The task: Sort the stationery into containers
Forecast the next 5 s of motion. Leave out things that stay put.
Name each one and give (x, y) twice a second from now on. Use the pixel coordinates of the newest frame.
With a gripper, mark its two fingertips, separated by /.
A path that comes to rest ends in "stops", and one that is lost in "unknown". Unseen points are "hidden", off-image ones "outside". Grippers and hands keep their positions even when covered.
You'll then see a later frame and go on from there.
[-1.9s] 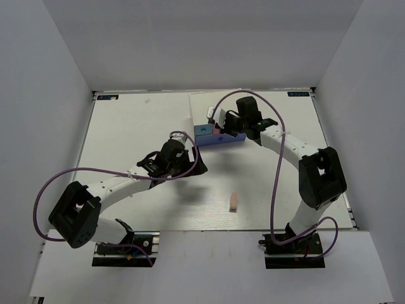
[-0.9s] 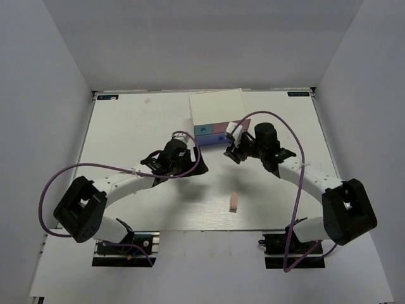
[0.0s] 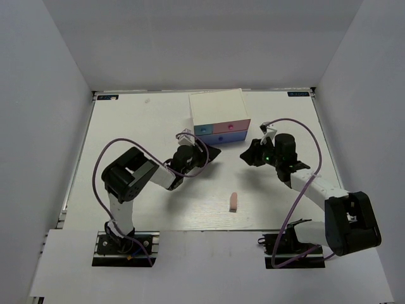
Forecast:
robot's left gripper: (212, 154)/(220, 150) (217, 143)/(223, 138) (219, 143)/(224, 138) (217, 151)/(222, 146) (194, 159)/(206, 153) (164, 170)/(178, 165) (161, 178)/(176, 172) (164, 176)/(179, 170) (162, 178)/(177, 172) stops
robot's right gripper: (241, 155)/(245, 154) (249, 156)/(253, 156) (253, 154)/(257, 154) (252, 154)/(258, 153) (237, 156)/(244, 158) (222, 142)/(226, 144) (218, 140)/(221, 142) (229, 160)/(234, 159) (214, 160)/(223, 157) (223, 146)/(230, 149) (227, 140)/(232, 145)

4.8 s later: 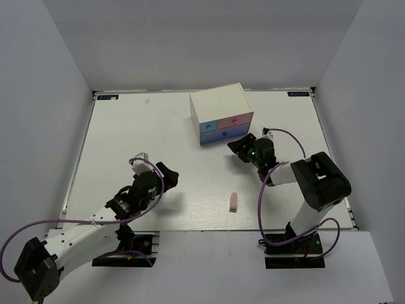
robot's right gripper: (229, 144)/(234, 148) (225, 138)/(230, 143) (223, 134)/(227, 139) (222, 134)/(225, 137) (223, 134)/(225, 136) (225, 136)/(226, 136) (224, 135)/(229, 139) (223, 131)/(227, 134) (223, 132)/(227, 135) (224, 131)/(227, 133) (226, 134)/(226, 134)

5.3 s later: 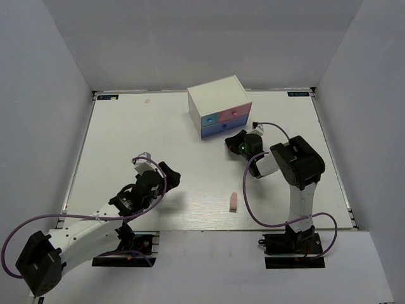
robot's left gripper: (163, 181)/(179, 174) (163, 181)/(179, 174) (163, 181)/(179, 174) (163, 181)/(179, 175) (163, 181)/(179, 175) (163, 181)/(179, 174) (164, 181)/(179, 174) (164, 179)/(179, 173) (185, 173)/(193, 171) (214, 165)/(224, 164) (223, 187)/(237, 186)
robot's right gripper: (227, 139)/(228, 139) (223, 126)/(227, 128) (224, 126)/(227, 128) (224, 125)/(228, 127) (224, 125)/(227, 127) (226, 129)/(228, 130) (229, 136)/(231, 137) (224, 136)/(237, 141) (225, 149)/(239, 142) (245, 147)/(251, 143) (262, 142)/(271, 142)

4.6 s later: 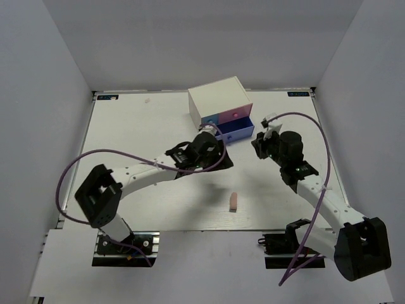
pink eraser: (234, 202) (234, 202) (233, 202) (232, 200) (232, 183) hidden hidden hidden hidden (225, 132) (225, 132)
robot's left gripper: (220, 166)/(233, 164) (222, 190)/(236, 189) (226, 193)/(240, 194) (231, 196)/(236, 196) (232, 177)/(237, 179) (227, 130)/(231, 134) (226, 120)/(229, 124) (224, 120)/(227, 124) (222, 116)/(228, 124) (198, 121)/(209, 125) (167, 167)/(184, 164)
robot's right gripper: (252, 142)/(254, 141) (263, 144)/(272, 144) (263, 145)/(272, 145) (264, 145)/(273, 145) (265, 144)/(274, 145) (265, 143)/(274, 144) (265, 143)/(274, 144) (264, 143)/(275, 144) (263, 143)/(273, 143) (242, 154)/(243, 153) (239, 140)/(239, 139)

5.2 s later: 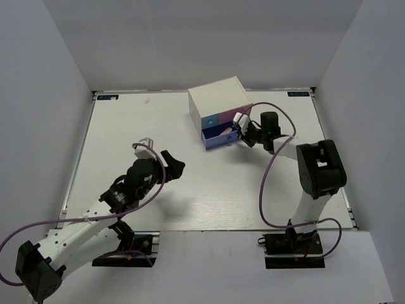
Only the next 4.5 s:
pink drawer: (235, 114) (235, 114) (235, 113) (235, 113) (235, 113) (235, 113) (234, 113) (229, 116) (223, 119) (221, 120)
wide blue drawer: (228, 133) (227, 131) (225, 128) (225, 127) (225, 127) (225, 127) (224, 127) (219, 129) (214, 131) (212, 132)
robot's left gripper: (167, 167)/(183, 163) (167, 170)/(183, 165) (167, 171)/(184, 166) (169, 167)/(186, 161) (176, 162)/(192, 156) (172, 161)/(187, 154) (171, 164)/(187, 157) (170, 165)/(186, 158) (170, 165)/(185, 158) (168, 168)/(184, 161)
robot's right gripper: (238, 137)/(238, 137) (235, 134)/(235, 134) (230, 126)/(230, 126) (234, 134)/(234, 134) (256, 96)/(257, 96) (258, 89)/(260, 88) (249, 104)/(250, 103) (245, 113)/(246, 111) (241, 119)/(241, 118) (248, 135)/(261, 126)

